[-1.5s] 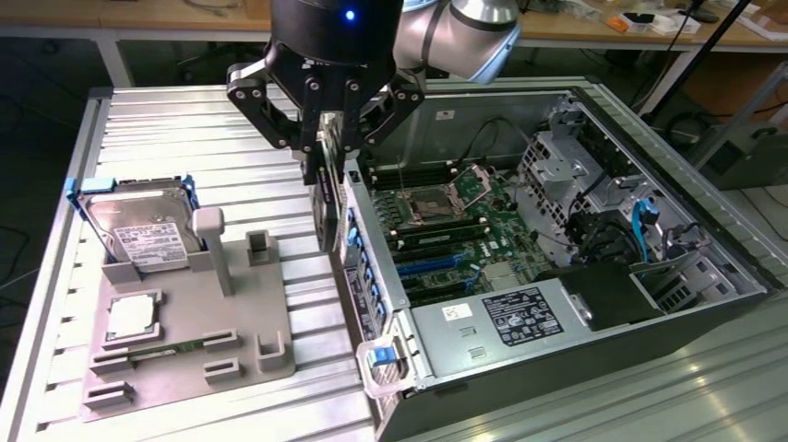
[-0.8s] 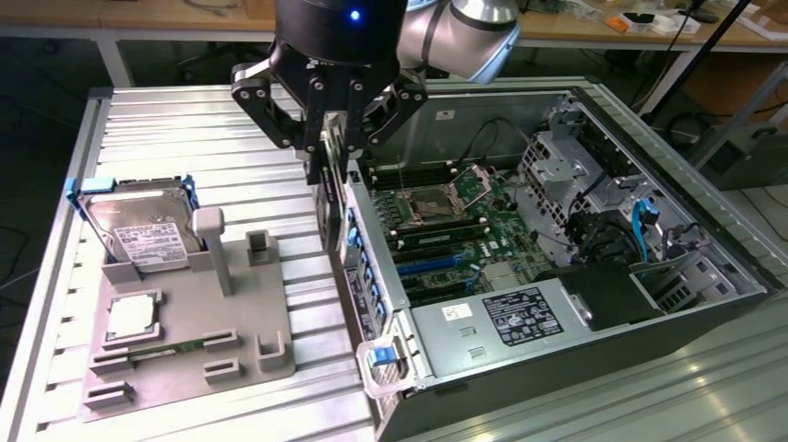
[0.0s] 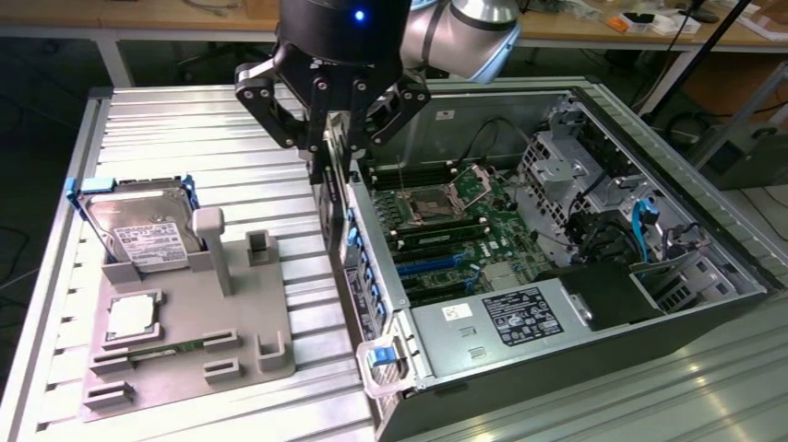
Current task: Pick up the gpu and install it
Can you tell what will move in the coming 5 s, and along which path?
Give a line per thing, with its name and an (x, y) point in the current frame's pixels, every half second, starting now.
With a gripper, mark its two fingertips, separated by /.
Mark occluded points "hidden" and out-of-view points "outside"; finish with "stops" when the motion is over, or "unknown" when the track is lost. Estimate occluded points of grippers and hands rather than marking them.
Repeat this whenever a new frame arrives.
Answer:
graphics card: (335, 180) (339, 180) (343, 180) (348, 179) (350, 179) (352, 179) stops
gripper: (339, 174)/(318, 175) (342, 174)/(322, 175) (346, 173)/(326, 174) (353, 173)/(333, 173) (354, 173)/(334, 173) (356, 172)/(336, 173) (357, 172)/(337, 173) stops

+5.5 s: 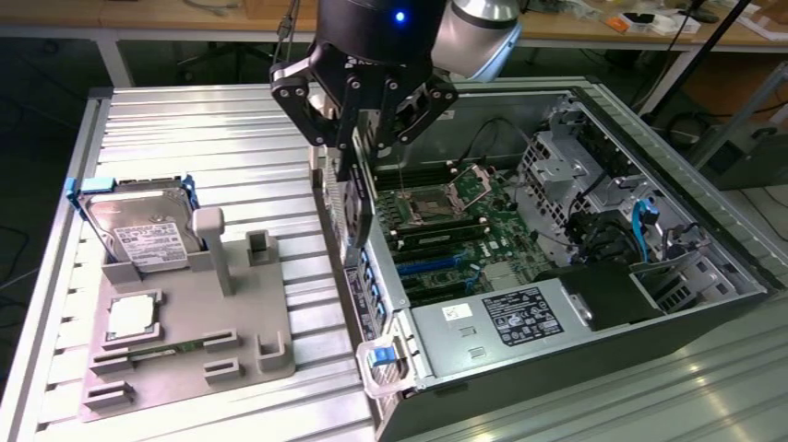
graphics card: (359, 178) (361, 178) (363, 177) (365, 177) (367, 177) (370, 176) (372, 176) (374, 176) (375, 175) (379, 174) (382, 174)
gripper: (363, 172)/(343, 172) (364, 172)/(345, 172) (366, 171)/(346, 172) (367, 171)/(348, 172) (371, 171)/(351, 172) (372, 171)/(353, 172) (375, 171)/(356, 171) (378, 170)/(359, 171) (379, 170)/(360, 171) (382, 170)/(363, 170) (386, 169)/(367, 170)

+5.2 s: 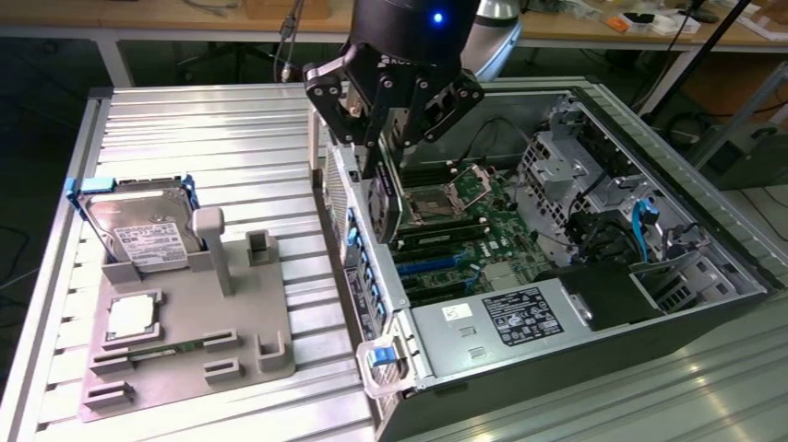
graphics card: (383, 174) (387, 174) (391, 173) (393, 173) (393, 173) (395, 173) (398, 172) (402, 172) (405, 171) stops
gripper: (387, 169)/(368, 170) (389, 169)/(370, 170) (395, 168)/(376, 169) (397, 168)/(378, 169) (397, 168)/(379, 169) (399, 168)/(381, 169) (403, 168)/(384, 169) (406, 168)/(388, 169) (409, 168)/(391, 168) (412, 167)/(394, 168) (416, 167)/(398, 168)

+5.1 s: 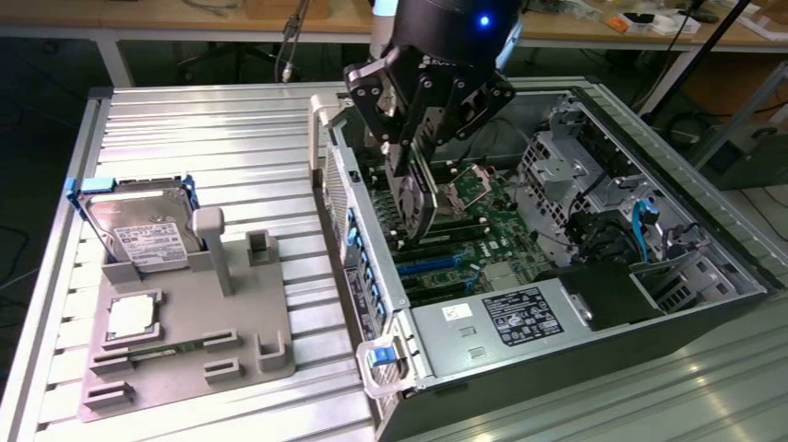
graphics card: (411, 169) (415, 169) (418, 169) (420, 169) (423, 168) (426, 168) (429, 167) (432, 167) (434, 166) (437, 166) (441, 166)
gripper: (416, 167)/(399, 168) (419, 167)/(402, 168) (422, 166)/(405, 167) (425, 166)/(407, 167) (427, 166)/(410, 167) (430, 166)/(413, 167) (433, 166)/(416, 167) (436, 166)/(419, 167) (439, 165)/(422, 167) (443, 165)/(426, 166) (446, 165)/(429, 166)

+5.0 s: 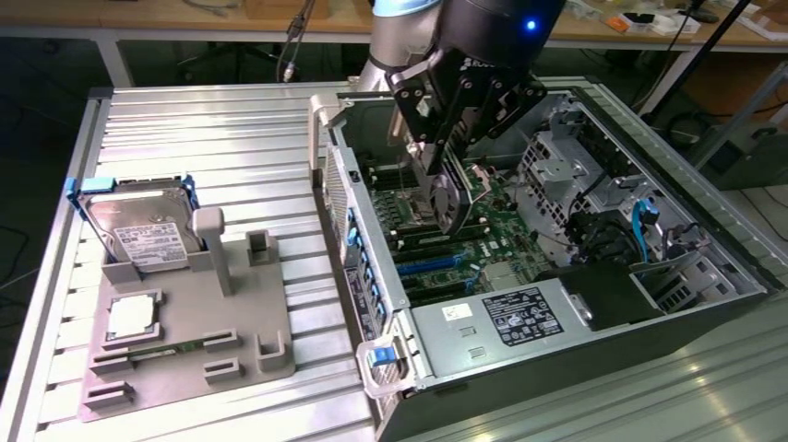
graphics card: (441, 166) (444, 165) (447, 164) (449, 163) (451, 163) (454, 162) (456, 162) (459, 162) (461, 162) stops
gripper: (446, 165)/(429, 166) (450, 165)/(433, 166) (453, 165)/(436, 166) (455, 165)/(439, 166) (458, 165)/(442, 166) (461, 165)/(445, 166) (464, 165)/(448, 166) (466, 165)/(450, 166) (469, 164)/(453, 166) stops

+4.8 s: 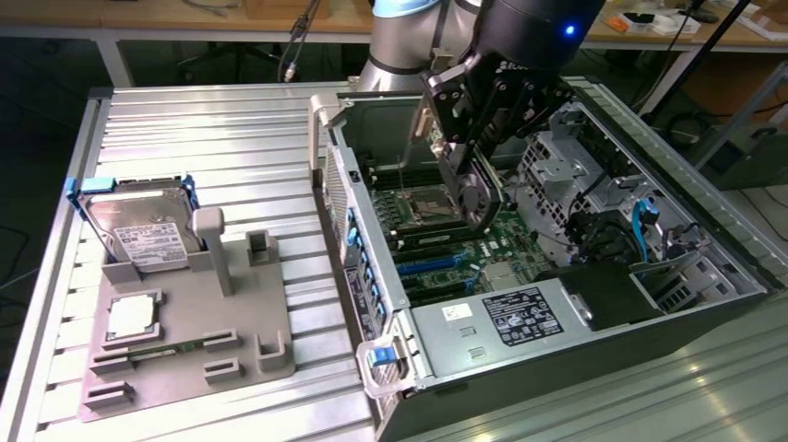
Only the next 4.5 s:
graphics card: (465, 161) (467, 161) (470, 160) (472, 160) (475, 160) (477, 159) (480, 159) stops
gripper: (473, 164)/(457, 166) (475, 164)/(460, 165) (478, 164)/(463, 165) (481, 163)/(466, 165) (484, 163)/(469, 164) (488, 162)/(472, 164) (491, 162)/(476, 163) stops

